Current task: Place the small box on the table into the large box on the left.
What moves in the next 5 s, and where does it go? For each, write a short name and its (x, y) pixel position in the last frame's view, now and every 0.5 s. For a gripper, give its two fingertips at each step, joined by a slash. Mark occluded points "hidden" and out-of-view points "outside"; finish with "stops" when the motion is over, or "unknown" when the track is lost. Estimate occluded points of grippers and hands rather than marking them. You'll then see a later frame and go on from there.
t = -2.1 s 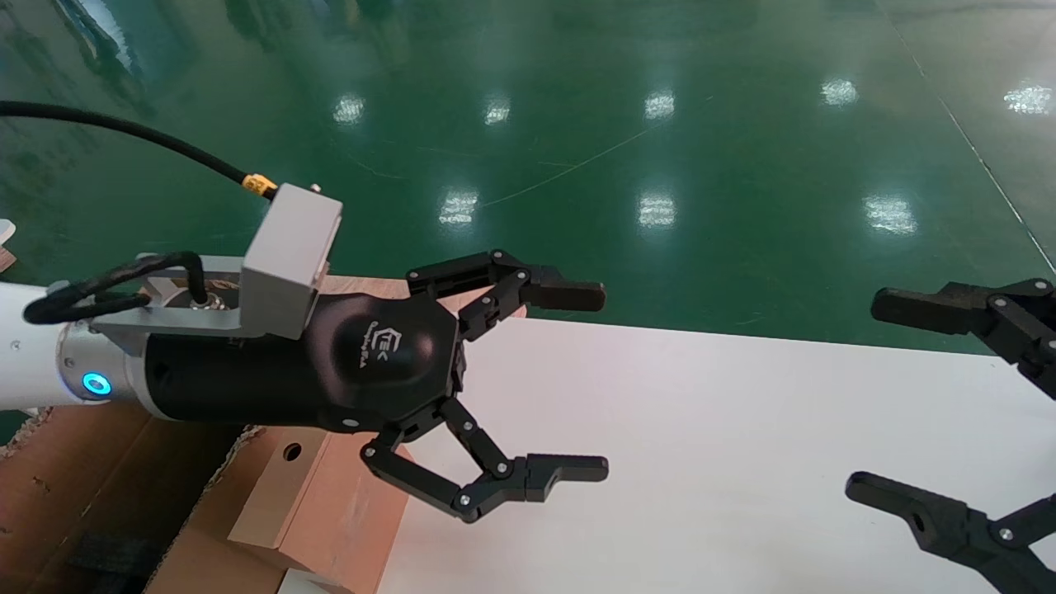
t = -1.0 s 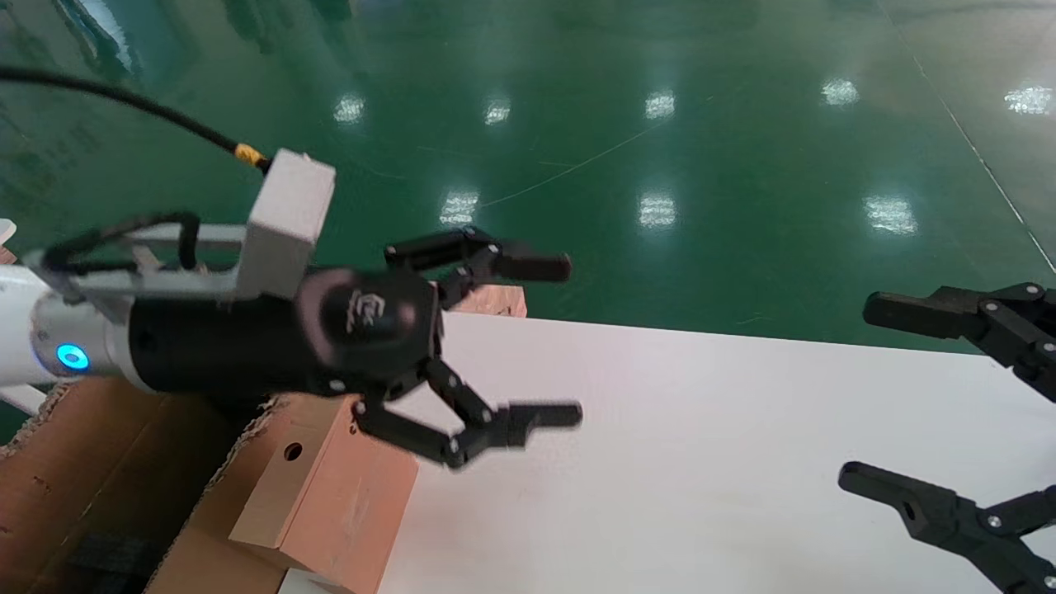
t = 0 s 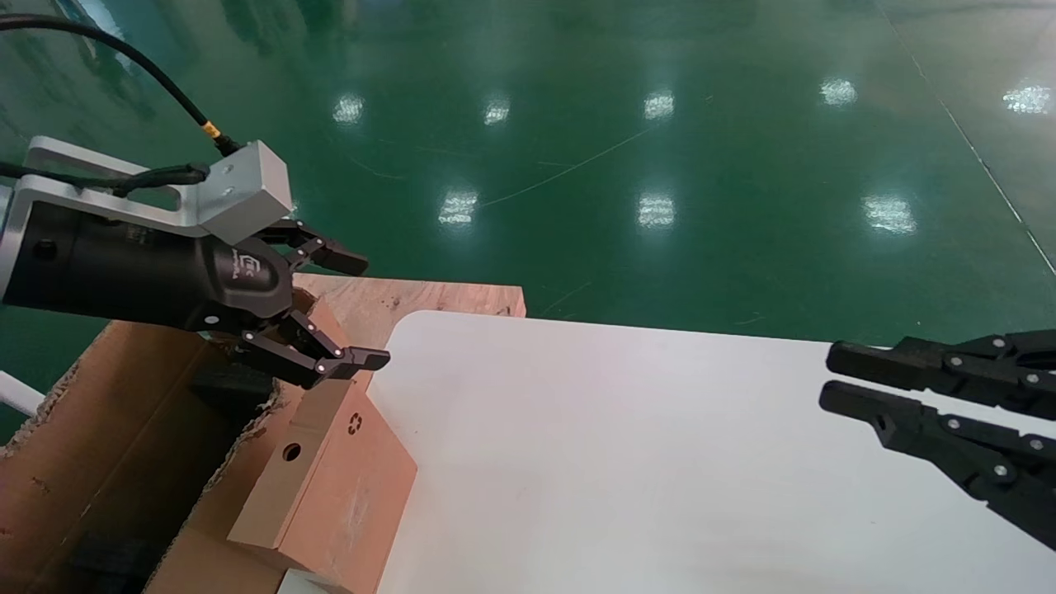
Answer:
small cardboard box: (325, 485) (325, 485) (325, 485) (325, 485) (325, 485) (325, 485) (325, 485) (325, 485) (325, 485) (340, 461) (365, 420)
robot's left gripper: (398, 339)/(386, 259) (406, 325)/(387, 257) (367, 372)/(333, 320) (355, 428)/(317, 380) (362, 443)/(322, 398) (362, 455)/(321, 412) (370, 454)/(328, 411) (374, 458)/(333, 415) (374, 456)/(334, 412) (373, 455)/(338, 417) (391, 409)/(369, 387)
robot's right gripper: (1044, 458)/(1053, 402) (1043, 434)/(1045, 422) (1043, 432)/(1044, 423) (1043, 432)/(1044, 423) (1043, 432)/(1044, 423) (1043, 432)/(1044, 423) (1043, 432)/(1044, 423) (1043, 432)/(1045, 423) (1043, 433)/(1045, 422) (1044, 454)/(1052, 404) outside

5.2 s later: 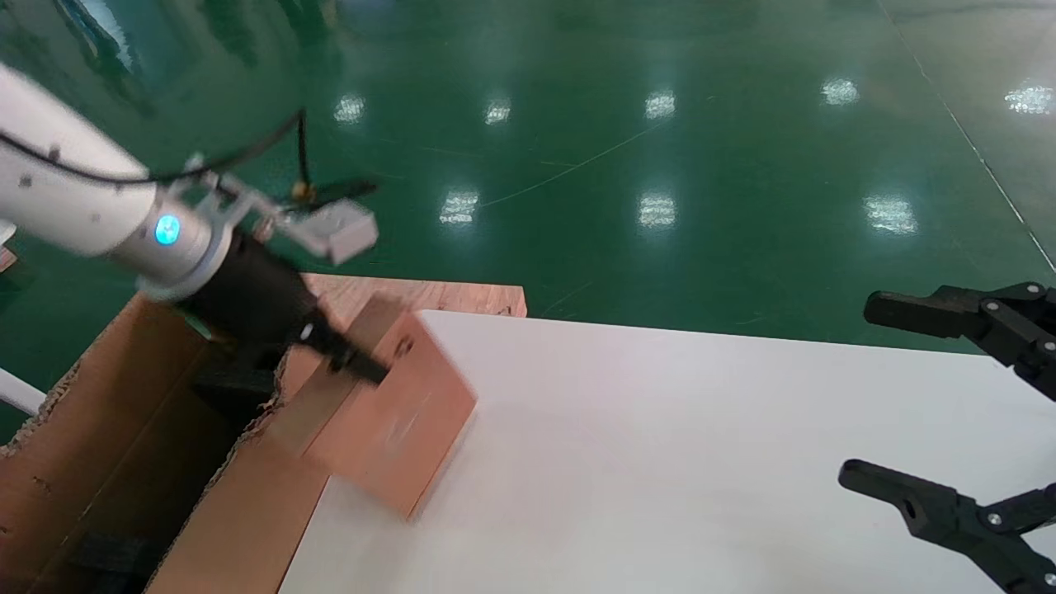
small cardboard box: (375, 404) (280, 371) (186, 338) (123, 323) (172, 375) (155, 399) (139, 424) (112, 445) (114, 467) (98, 470) (85, 472)
robot's left gripper: (418, 324)/(402, 309) (299, 93)/(286, 80) (123, 153)/(107, 143) (179, 292)/(166, 285) (215, 334)/(204, 328) (212, 369)/(201, 363) (178, 383)/(167, 377) (154, 410)/(143, 404) (141, 425)/(130, 419) (125, 426)/(114, 421) (108, 418)/(99, 413)

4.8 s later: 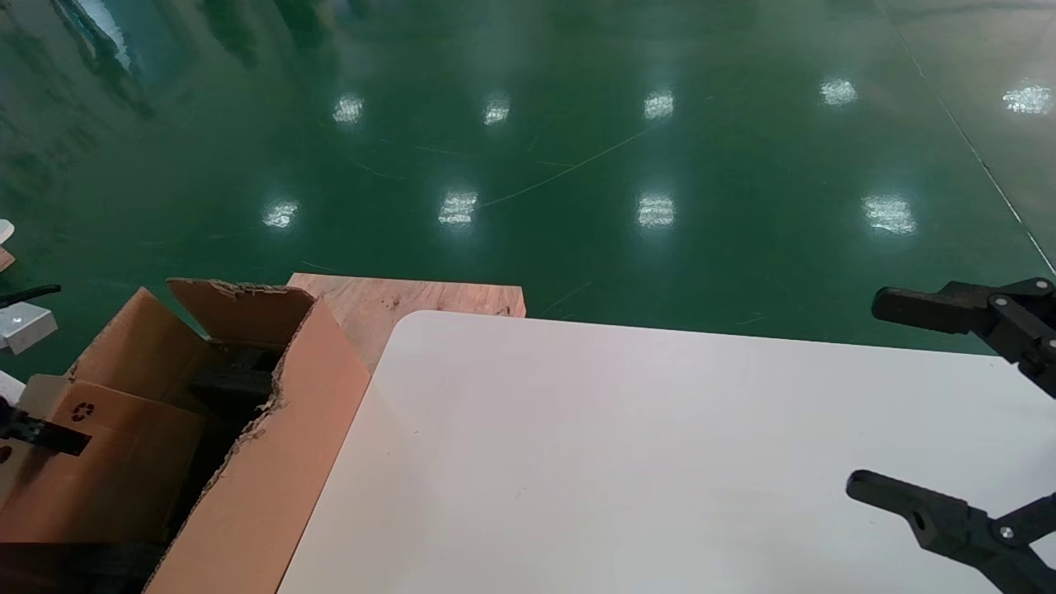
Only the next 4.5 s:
small cardboard box: (89, 472) (79, 472) (54, 483) (69, 483) (114, 449) (185, 485) stops
robot's left gripper: (113, 422)/(103, 417) (90, 428)/(81, 423) (62, 443)/(51, 439) (66, 447)/(45, 437) (76, 448)/(32, 429) (134, 407)/(84, 378) (293, 314)/(256, 273) (424, 254)/(392, 201) (502, 283)/(476, 222) (581, 346)/(564, 269)

